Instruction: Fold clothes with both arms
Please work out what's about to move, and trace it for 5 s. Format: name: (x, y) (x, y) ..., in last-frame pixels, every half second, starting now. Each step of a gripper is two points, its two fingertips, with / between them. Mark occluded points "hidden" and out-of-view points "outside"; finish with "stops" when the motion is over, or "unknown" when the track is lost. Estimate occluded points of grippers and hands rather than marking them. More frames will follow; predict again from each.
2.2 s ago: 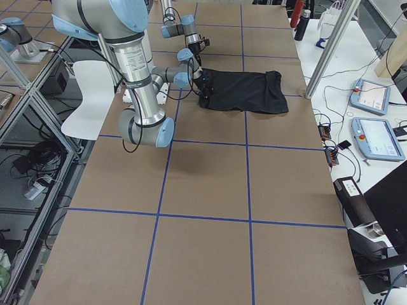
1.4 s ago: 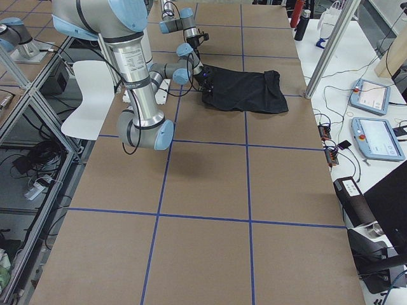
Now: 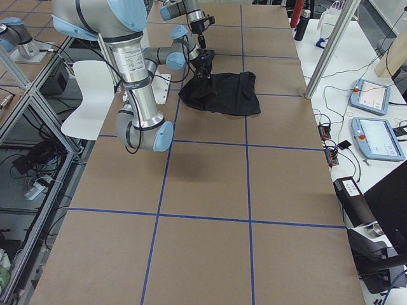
black garment: (220, 90) (227, 91) (233, 91) (235, 91) (239, 94) (241, 95) stops
robot's left gripper: (207, 57)/(207, 57) (231, 57)/(231, 57) (248, 62)/(248, 62) (252, 69)/(252, 69) (252, 70)/(252, 70) (253, 66)/(253, 70) (251, 53)/(249, 59) (250, 49)/(247, 55) stops
robot's right gripper: (213, 80)/(213, 80) (227, 80)/(227, 81) (240, 83)/(240, 83) (250, 90)/(250, 90) (254, 97)/(254, 97) (261, 93)/(260, 97) (256, 71)/(252, 82) (228, 77)/(225, 86) (217, 83)/(216, 90) (214, 88)/(214, 94) (215, 91)/(216, 94)

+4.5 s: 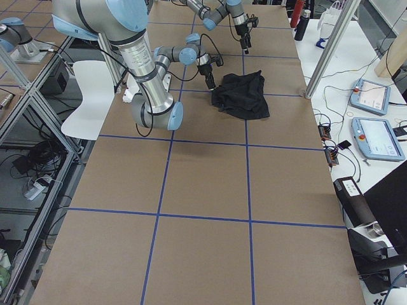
black garment: (242, 96) (243, 96) (243, 96) (247, 97) (252, 99) stops
robot's left gripper: (250, 49)/(247, 55) (250, 49)/(247, 55) (250, 49)/(247, 55) (249, 49)/(247, 55) (249, 48)/(247, 54) (249, 48)/(246, 54) (248, 37)/(244, 44) (244, 11)/(238, 18) outside/(236, 2) outside outside
robot's right gripper: (214, 88)/(214, 93) (215, 91)/(216, 94) (220, 92)/(220, 92) (241, 92)/(241, 92) (259, 106)/(259, 106) (265, 106)/(265, 110) (272, 105)/(273, 115) (259, 135)/(263, 149) (233, 180)/(238, 199) (212, 203)/(214, 225) (206, 207)/(206, 229)

